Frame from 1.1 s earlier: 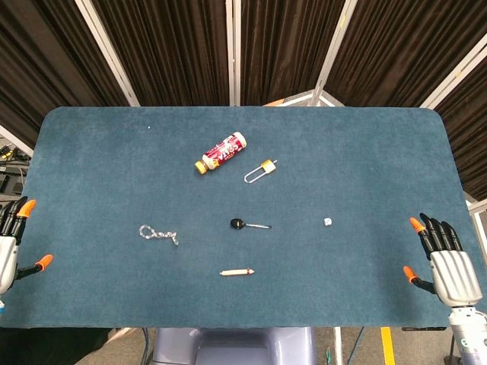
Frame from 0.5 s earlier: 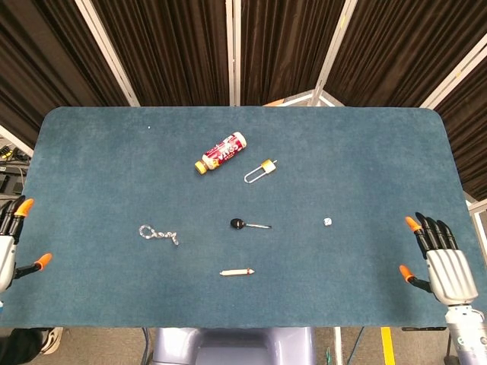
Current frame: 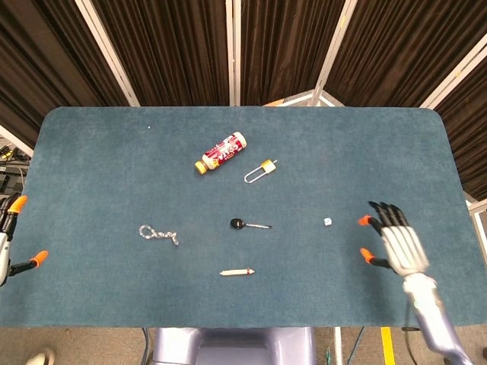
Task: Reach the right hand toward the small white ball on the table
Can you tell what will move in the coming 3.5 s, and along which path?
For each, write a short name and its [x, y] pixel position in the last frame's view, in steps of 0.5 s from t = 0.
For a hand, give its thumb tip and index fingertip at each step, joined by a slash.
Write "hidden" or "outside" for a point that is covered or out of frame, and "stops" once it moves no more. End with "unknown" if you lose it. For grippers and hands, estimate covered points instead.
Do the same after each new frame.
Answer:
small white die: [328, 222] [328, 222] [328, 222] [328, 222] [325, 220] [319, 215] [322, 205] [323, 197]
right robot hand: [361, 249]/[359, 221] [333, 234]/[331, 212] [327, 228]/[326, 211] [329, 226]/[329, 215] [326, 224]/[326, 215] [321, 219]/[321, 210] [327, 214]/[325, 199] [337, 224]/[334, 197]

